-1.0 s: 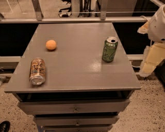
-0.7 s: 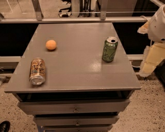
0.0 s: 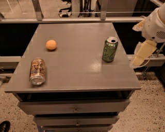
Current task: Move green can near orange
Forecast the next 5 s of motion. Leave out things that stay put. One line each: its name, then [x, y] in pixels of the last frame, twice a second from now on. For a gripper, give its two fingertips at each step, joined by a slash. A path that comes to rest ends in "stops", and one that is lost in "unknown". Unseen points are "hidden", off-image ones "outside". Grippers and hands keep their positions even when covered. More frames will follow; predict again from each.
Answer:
green can: [110, 49] [110, 49] [110, 49] [110, 49] [110, 49] [108, 48] [108, 41] [97, 41] [83, 39] [73, 36] [70, 36]
robot gripper: [132, 66]/[133, 28] [123, 63]/[128, 30] [115, 62]/[122, 34] [109, 61]/[116, 35] [103, 58]/[109, 38] [101, 50]/[107, 37] [101, 42]/[106, 30] [90, 41]/[96, 30] [76, 39]/[82, 29] [66, 36]/[72, 26] [63, 37]/[69, 26]

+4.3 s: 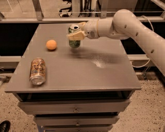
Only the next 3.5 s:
green can: [75, 36] [71, 36] [68, 37] [65, 38] stops
robot gripper: [68, 36]/[73, 26] [64, 37]/[70, 26] [60, 37]/[67, 27] [58, 37]/[64, 27] [58, 38]/[64, 28] [57, 43]/[66, 27] [60, 46]/[72, 26] [74, 41]/[87, 21]

